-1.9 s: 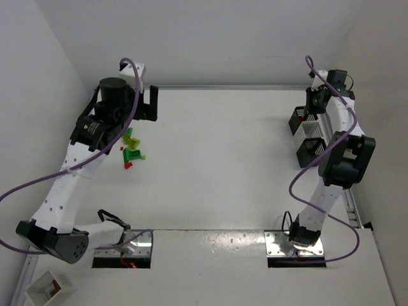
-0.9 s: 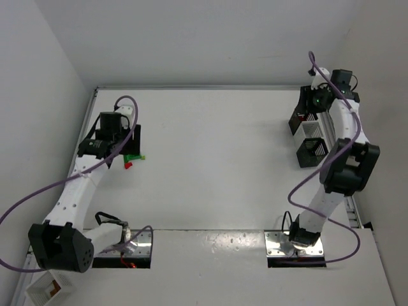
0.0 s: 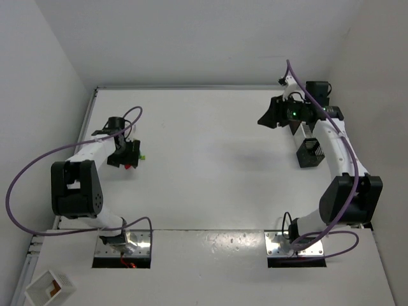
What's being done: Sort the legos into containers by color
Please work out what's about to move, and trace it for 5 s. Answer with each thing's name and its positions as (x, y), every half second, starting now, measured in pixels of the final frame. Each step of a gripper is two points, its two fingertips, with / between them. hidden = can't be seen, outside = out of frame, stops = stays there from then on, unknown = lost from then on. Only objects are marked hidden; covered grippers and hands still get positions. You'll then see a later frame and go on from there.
red lego brick: (128, 165) (128, 165) (128, 165) (131, 166) (133, 167) hidden (173, 154) (177, 156) (177, 156) (177, 158) (180, 156)
robot's left gripper: (120, 166)/(135, 167) (123, 169)/(137, 170) (125, 167)/(138, 168) (128, 165)/(135, 166) (134, 164)/(141, 165) (155, 150)/(161, 154) (174, 153)/(179, 159) (177, 154)/(181, 160) (177, 155)/(181, 160) stops
robot's right gripper: (259, 121)/(266, 118) (254, 125)/(260, 122) (254, 125)/(261, 122) (255, 125)/(261, 122) (247, 128)/(252, 125) (217, 139)/(221, 140) (196, 144)/(198, 150) (185, 152)/(188, 158) (178, 155)/(181, 161) (176, 157)/(177, 161) (176, 160)/(176, 161)

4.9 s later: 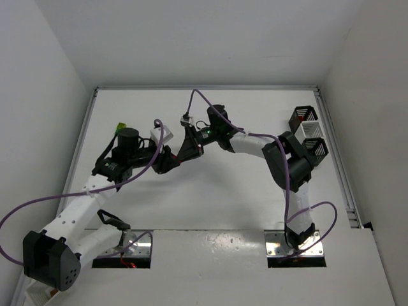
red lego brick: (177, 159) (195, 145) (212, 132) (238, 115) (287, 103) (307, 107) (314, 106) hidden hidden hidden hidden
robot's left gripper: (177, 157)/(181, 163) (176, 155)/(182, 164) (171, 153)/(183, 166) (163, 150)/(178, 162) (155, 142)/(174, 152) (147, 137)/(168, 144) (140, 137)/(162, 141) (138, 137)/(160, 141) (114, 140)/(137, 141) (102, 147)/(117, 148) (106, 147)/(117, 147)
robot's right gripper: (176, 160)/(176, 161) (176, 159)/(177, 160) (194, 144)/(194, 144) (238, 117)/(238, 118) (288, 101)/(289, 102) (308, 109)/(309, 110) (315, 106)/(317, 107) (308, 107)/(315, 110) (287, 108)/(296, 108) (265, 108)/(282, 99) (261, 124)/(275, 120)

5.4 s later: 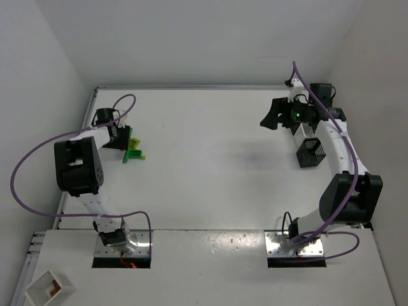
robot's left gripper: (114, 147)/(126, 148) (118, 147)/(128, 148) (119, 145)/(124, 146) (119, 146)/(125, 146) (119, 148)/(125, 148) (121, 148)/(125, 148) (125, 151)/(126, 151) (140, 133)/(141, 133) (159, 146)/(159, 146) (160, 151)/(160, 151) (161, 155)/(161, 154)
robot's right gripper: (261, 123)/(276, 120) (261, 123)/(275, 120) (261, 129)/(275, 127) (261, 129)/(275, 129) (261, 130)/(275, 129) (261, 130)/(275, 129) (255, 133)/(268, 131) (229, 136)/(238, 129) (196, 153)/(201, 140) (169, 161)/(172, 148) (162, 163)/(163, 149)

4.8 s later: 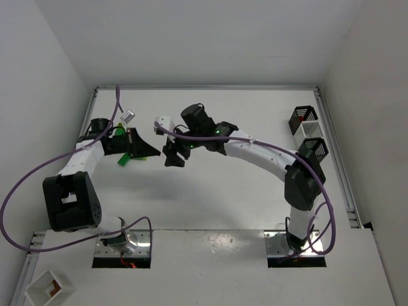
tiny red lego piece: hidden hidden hidden (147, 186) (134, 199) (130, 200) hidden hidden hidden hidden hidden
robot's left gripper: (160, 153)/(160, 152) (161, 156)/(161, 155) (160, 156)/(161, 156) (153, 155)/(156, 153) (131, 150)/(143, 149) (87, 144)/(97, 133) (84, 139)/(92, 128) (81, 135)/(89, 124) stops
robot's right gripper: (166, 163)/(168, 149) (157, 162)/(157, 150) (157, 157)/(157, 155) (165, 156)/(165, 154) (185, 168)/(186, 164) (148, 187)/(150, 180) (130, 199)/(134, 190) (126, 205)/(130, 196) (127, 200)/(130, 195) (127, 202)/(129, 195) (130, 200)/(131, 196)

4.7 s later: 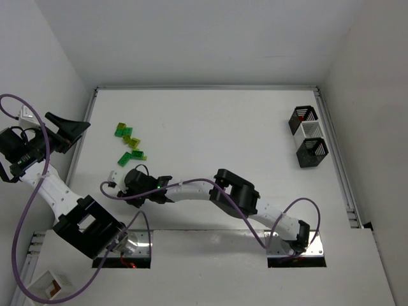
robot's left gripper: (80, 134)/(88, 123) (80, 134)/(88, 123) (77, 131)/(90, 124) (122, 123)/(139, 123) (140, 124)/(160, 127) (134, 123)/(156, 126) (134, 124)/(156, 125) (118, 131)/(139, 132) (110, 152)/(129, 157) (115, 160)/(128, 164) (119, 162)/(127, 164)
robot's right gripper: (129, 202)/(131, 196) (130, 199)/(131, 196) (159, 187)/(160, 185) (210, 129)/(212, 128) (283, 100)/(285, 100) (306, 108)/(308, 108) (304, 111)/(312, 111) (286, 114)/(302, 113) (252, 133)/(263, 130) (246, 136)/(257, 132) (245, 137)/(256, 133)

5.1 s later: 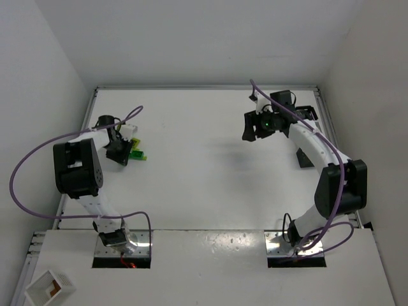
long green lego brick: hidden hidden (163, 140) (188, 146) (191, 147) (210, 138) (237, 134) (273, 137) (309, 139) (318, 152) (317, 146)
robot's left gripper: (121, 162)/(127, 164) (121, 150)/(127, 153) (167, 147)/(171, 152) (185, 149)/(188, 155) (185, 150)/(189, 156) (179, 145)/(189, 159) (159, 138)/(177, 151) (153, 136)/(172, 147) (150, 135)/(170, 146) (152, 136)/(171, 147) (146, 135)/(167, 144)
robot's right gripper: (243, 138)/(254, 133) (227, 143)/(236, 142) (215, 142)/(222, 143) (199, 146)/(205, 147) (188, 147)/(192, 148) (192, 147)/(194, 147) (263, 129)/(265, 129) (329, 138)/(332, 137) (327, 132)/(330, 132) (318, 152)/(321, 151) (317, 145)/(320, 145)

